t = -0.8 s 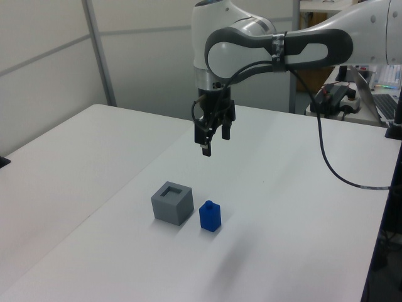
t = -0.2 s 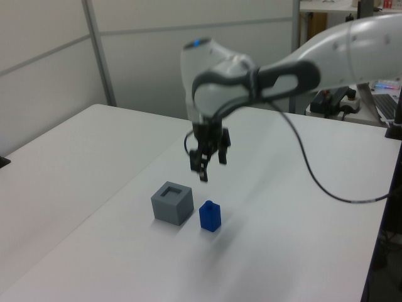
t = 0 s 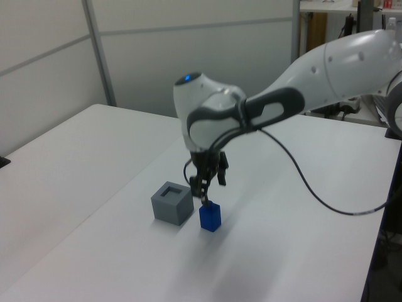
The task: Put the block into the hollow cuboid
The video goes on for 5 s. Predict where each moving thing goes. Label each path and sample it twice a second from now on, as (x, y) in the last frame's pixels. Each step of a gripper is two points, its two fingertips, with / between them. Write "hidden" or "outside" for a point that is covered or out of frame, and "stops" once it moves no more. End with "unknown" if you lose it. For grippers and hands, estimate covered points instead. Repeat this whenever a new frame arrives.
blue block: (210, 216) (210, 216) (215, 213) (201, 183) (179, 172) (171, 179) (171, 182) (176, 186) stops
gripper: (222, 186)/(207, 204) (215, 202)/(200, 222) (216, 203)/(208, 214) (207, 175)/(199, 185) (182, 157)/(175, 166) (175, 171)/(167, 179) (177, 172)/(169, 180) (182, 176)/(174, 184) (186, 175)/(174, 187) (208, 156)/(191, 170) (239, 127)/(223, 142)

